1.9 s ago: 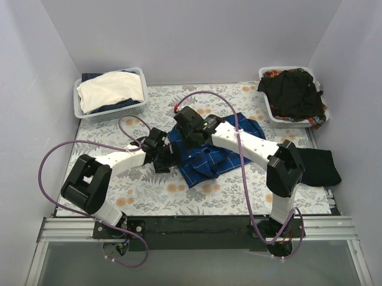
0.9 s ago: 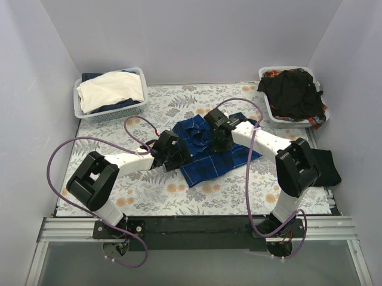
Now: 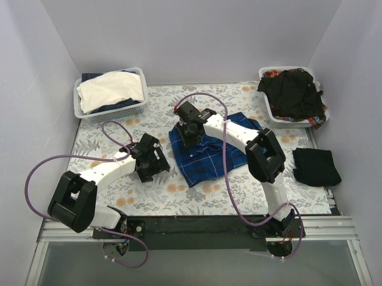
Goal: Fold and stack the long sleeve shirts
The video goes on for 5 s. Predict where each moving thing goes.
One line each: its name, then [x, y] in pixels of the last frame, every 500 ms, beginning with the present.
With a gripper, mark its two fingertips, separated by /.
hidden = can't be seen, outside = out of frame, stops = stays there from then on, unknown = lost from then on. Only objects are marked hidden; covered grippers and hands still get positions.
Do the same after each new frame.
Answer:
blue plaid long sleeve shirt: [213, 149] [213, 149] [214, 148] [215, 147] [216, 147] [216, 147] [211, 151] [197, 161] [192, 162] stops
robot's left gripper: [153, 179]/[168, 171] [150, 176]/[166, 167] [151, 176]/[167, 167] [153, 175]/[168, 166] [168, 163]/[181, 153] [182, 153]/[188, 147] [180, 155]/[181, 154] [159, 160]/[160, 159] [153, 163]/[155, 162] stops
robot's right gripper: [185, 147]/[188, 146] [194, 142]/[197, 142] [224, 119]/[226, 119] [216, 116]/[219, 115] [217, 147]/[220, 146] [215, 144]/[217, 143] [210, 149]/[212, 149] [189, 164]/[191, 164] [201, 159]/[203, 158] [192, 143]/[194, 143] [183, 147]/[184, 146]

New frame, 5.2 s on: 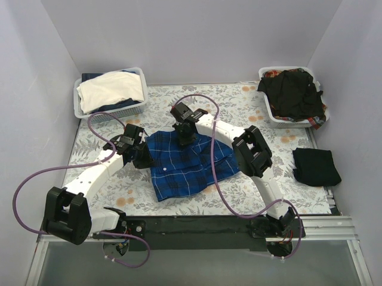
blue plaid long sleeve shirt: [191, 164] [191, 164] [187, 160] [186, 160] [185, 159] [181, 157] [178, 157] [187, 161] [201, 165] [208, 167] [208, 166]
robot's left gripper: [153, 166]/[155, 165] [153, 166]/[155, 165] [154, 160]/[155, 159] [152, 156]/[154, 155] [150, 155]/[152, 154] [149, 149]/[151, 148] [160, 138]/[162, 137] [189, 150]/[190, 149] [208, 154]/[210, 153] [214, 163]/[231, 161] [186, 143]/[203, 138]
robot's right gripper: [182, 146]/[184, 146] [201, 145]/[205, 144] [193, 182]/[196, 180] [198, 167]/[204, 165] [226, 158]/[234, 157] [222, 172]/[224, 172] [207, 182]/[210, 181] [202, 175]/[210, 174] [227, 177]/[235, 177] [243, 169]/[252, 171] [222, 171]/[237, 171]

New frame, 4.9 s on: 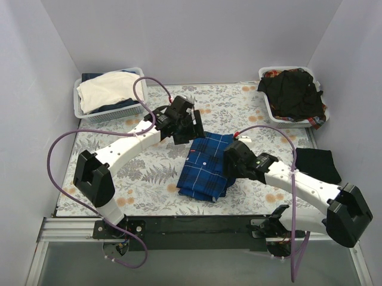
blue plaid long sleeve shirt: [208, 166] [207, 162] [215, 160] [220, 161] [221, 163] [223, 166] [224, 169] [224, 170] [208, 171] [192, 174] [189, 173]
robot's left gripper: [190, 142]/[206, 137] [178, 157]/[194, 153] [176, 158]/[192, 155] [182, 143]/[198, 140] [168, 137]/[183, 130] [191, 130]/[206, 127] [223, 141]/[236, 141] [216, 153]/[230, 153] [186, 161]/[200, 156] [170, 181]/[185, 174] [159, 156]/[177, 149]
robot's right gripper: [224, 171]/[239, 172] [222, 166]/[222, 166] [232, 152]/[232, 152] [239, 160]/[248, 162] [211, 173]/[218, 172] [227, 192]/[233, 192] [233, 196]/[240, 197] [237, 197]/[244, 198] [240, 188]/[246, 189] [220, 155]/[226, 155] [219, 152]/[236, 152]

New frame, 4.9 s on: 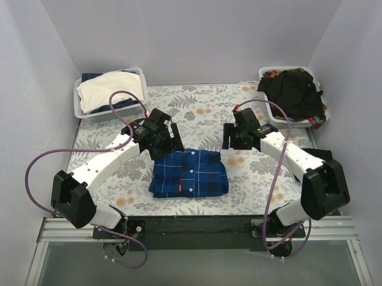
blue plaid long sleeve shirt: [189, 173] [189, 173] [188, 173] [186, 175] [201, 167] [238, 136] [237, 135] [224, 145] [217, 152] stops
robot's left gripper: [165, 157]/[183, 150] [150, 168]/[168, 162] [146, 177]/[162, 172] [147, 178]/[163, 173] [143, 149]/[162, 140] [138, 143]/[158, 133] [132, 144]/[151, 133] [118, 147]/[136, 134] [127, 149]/[144, 137] [153, 162]/[167, 152] [180, 165]/[195, 158]
robot's right gripper: [223, 147]/[236, 147] [217, 170]/[232, 169] [207, 171]/[218, 170] [198, 179]/[201, 179] [211, 173]/[211, 173] [252, 138]/[252, 138] [238, 142]/[238, 142] [191, 172]/[198, 157] [191, 153]/[209, 140] [221, 136]/[234, 134] [241, 136]/[251, 137]

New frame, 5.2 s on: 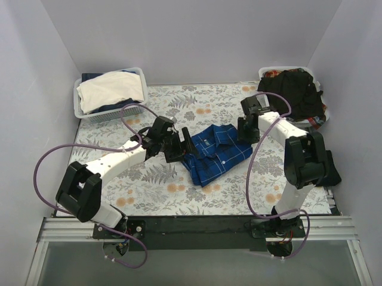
blue plaid long sleeve shirt: [216, 154] [202, 160] [191, 161] [191, 161] [169, 156] [135, 149] [111, 142] [109, 141] [109, 141] [107, 142] [104, 142]
robot's left gripper: [184, 160]/[199, 153] [167, 162]/[184, 155] [149, 181]/[166, 172] [166, 172]/[169, 170] [145, 159]/[146, 158] [109, 151]/[110, 150] [82, 150]/[89, 145] [96, 129]/[111, 120] [131, 147]/[145, 138] [119, 157]/[134, 148] [117, 153]/[135, 142]
robot's right gripper: [240, 143]/[249, 143] [226, 160]/[233, 161] [217, 161]/[224, 163] [216, 163]/[223, 164] [209, 154]/[226, 157] [212, 148]/[230, 150] [210, 146]/[228, 147] [209, 146]/[227, 147] [213, 152]/[230, 153] [215, 154]/[233, 156] [219, 150]/[237, 152]

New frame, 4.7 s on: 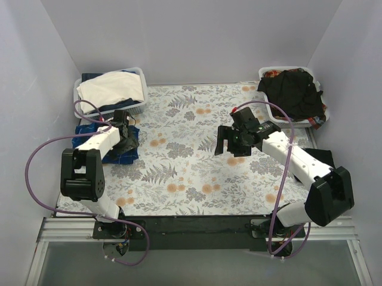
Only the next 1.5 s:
robot's left gripper: [117, 159]/[132, 150] [120, 140]/[140, 129] [147, 139]/[167, 133] [156, 155]/[179, 152]
robot's right gripper: [216, 153]/[234, 155] [226, 147]/[246, 148] [236, 139]/[257, 135] [241, 135]/[263, 133]

